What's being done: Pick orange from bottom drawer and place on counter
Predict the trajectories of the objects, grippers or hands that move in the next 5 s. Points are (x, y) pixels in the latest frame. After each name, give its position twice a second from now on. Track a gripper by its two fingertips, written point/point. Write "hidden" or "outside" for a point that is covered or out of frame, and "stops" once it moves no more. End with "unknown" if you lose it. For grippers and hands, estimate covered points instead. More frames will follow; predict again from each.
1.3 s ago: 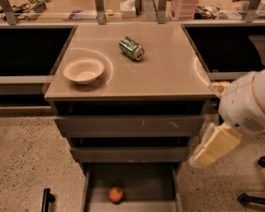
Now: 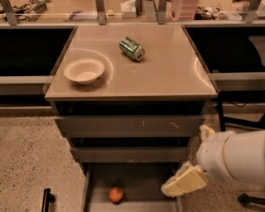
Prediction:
white gripper with yellow fingers: (163, 191)/(202, 127) (153, 204)/(190, 151) (150, 209)/(187, 161) (151, 208)/(187, 165) (151, 205)/(183, 168) (150, 202)/(180, 169) (146, 200)/(170, 167) (141, 199)/(161, 166) (140, 201)/(158, 167) (139, 204)/(154, 171) (138, 204)/(154, 172)

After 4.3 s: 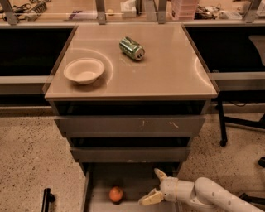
white gripper with yellow fingers: (140, 203)/(155, 169) (138, 204)/(153, 172) (137, 204)/(151, 173) (134, 203)/(147, 175) (130, 201)/(142, 175) (127, 201)/(140, 176) (125, 201)/(138, 176) (121, 200)/(133, 174) (118, 199)/(131, 173) (115, 201)/(128, 175) (113, 203)/(125, 176)

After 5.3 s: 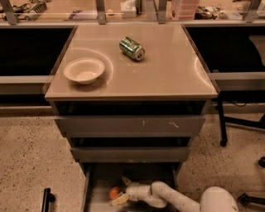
orange: (116, 194) (116, 194) (116, 194) (115, 194) (114, 195) (113, 195) (118, 192) (125, 189) (132, 191) (136, 191) (135, 185)
white gripper with yellow fingers: (111, 204)/(123, 177) (108, 206)/(121, 179) (107, 206)/(119, 182) (106, 204)/(117, 184) (107, 202)/(115, 186) (107, 200)/(113, 187) (112, 196)/(118, 183) (118, 194)/(125, 180) (125, 196)/(131, 181) (129, 196)/(135, 181) (127, 191)/(134, 174)

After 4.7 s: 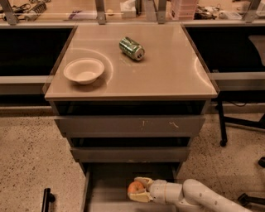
orange: (136, 190) (134, 183) (134, 178) (135, 175) (124, 175) (113, 175) (114, 173) (120, 164) (125, 154) (128, 139) (127, 115)
white gripper with yellow fingers: (129, 195)/(135, 179) (125, 189)/(133, 171) (125, 185)/(133, 166) (125, 182)/(133, 163) (113, 183)/(121, 162) (101, 185)/(110, 161) (101, 184)/(111, 159) (107, 177)/(116, 149) (112, 170)/(120, 137) (115, 157)/(123, 120) (115, 133)/(123, 94)

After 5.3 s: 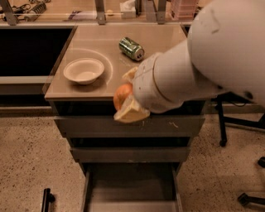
orange: (127, 99) (134, 69) (141, 58) (141, 54) (143, 54) (145, 56) (145, 60) (142, 65) (141, 68) (141, 69) (140, 70)
white gripper with yellow fingers: (115, 118)/(123, 77) (123, 88)/(129, 49) (129, 78)/(137, 37) (130, 73)/(138, 34) (132, 71)/(140, 36) (135, 72)/(142, 41) (135, 75)/(144, 45) (133, 78)/(141, 51) (132, 80)/(140, 55) (131, 81)/(140, 58) (131, 81)/(139, 59)

